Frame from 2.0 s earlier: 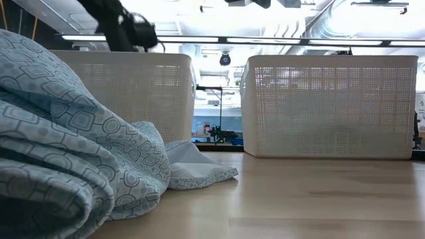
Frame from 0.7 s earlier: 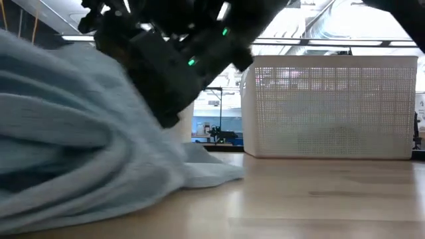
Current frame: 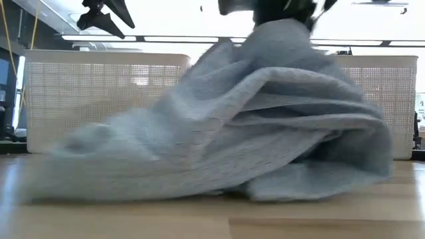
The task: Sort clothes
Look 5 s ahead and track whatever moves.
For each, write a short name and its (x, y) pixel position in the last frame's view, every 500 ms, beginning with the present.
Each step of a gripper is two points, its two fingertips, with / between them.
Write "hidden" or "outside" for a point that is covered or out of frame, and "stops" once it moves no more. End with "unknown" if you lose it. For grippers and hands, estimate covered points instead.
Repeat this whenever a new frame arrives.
light blue patterned cloth: (242, 129) (214, 53) (293, 74) (324, 93) (323, 111) (322, 125) stops
robot's left gripper: (125, 38)/(134, 28) (131, 29)/(136, 17) (130, 28)/(136, 17) (134, 26)/(141, 15) (133, 27)/(140, 16) (131, 28)/(139, 18) (132, 27)/(139, 16) (134, 23)/(139, 10) (62, 85)/(73, 79) outside outside
robot's right gripper: (259, 98)/(258, 98) outside outside (312, 105)/(312, 105) (307, 124)/(317, 124) (296, 63)/(308, 66) (284, 87)/(296, 89) (274, 4)/(282, 13) outside/(278, 6) (264, 5)/(272, 15) (264, 5)/(272, 15)

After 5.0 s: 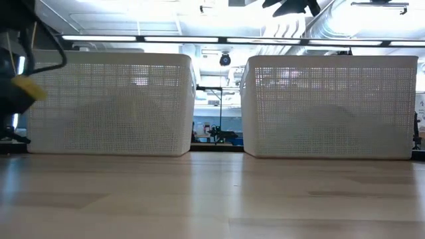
black garment: hidden (121, 72) (143, 19) (129, 65) (123, 94) (126, 96) stops
robot's left gripper: outside (110, 42)/(110, 41) (143, 0)/outside (118, 100)/(118, 100) (132, 80)/(139, 78) (135, 95)/(142, 93) (142, 88)/(148, 85) (141, 36)/(146, 30) (139, 35)/(145, 29) stops
robot's right gripper: (264, 5)/(272, 15) (264, 4)/(271, 14) outside outside/(260, 0) outside/(257, 0) outside/(258, 3) outside/(286, 9) outside outside (363, 2)/(363, 3) (331, 51)/(331, 51)

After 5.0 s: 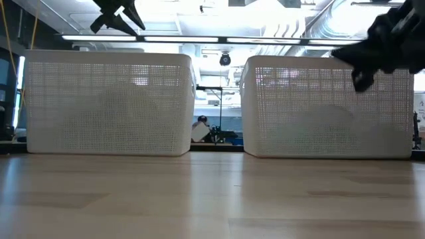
robot's left gripper: (137, 35)/(144, 30) (138, 35)/(144, 30) (138, 35)/(144, 30) (148, 6)/outside outside outside outside (103, 13)/(97, 3) outside (94, 38)/(84, 29) (104, 52)/(96, 47)
robot's right gripper: (331, 51)/(331, 51) (343, 68)/(343, 68) (349, 42)/(349, 42) (349, 51)/(349, 51) stops

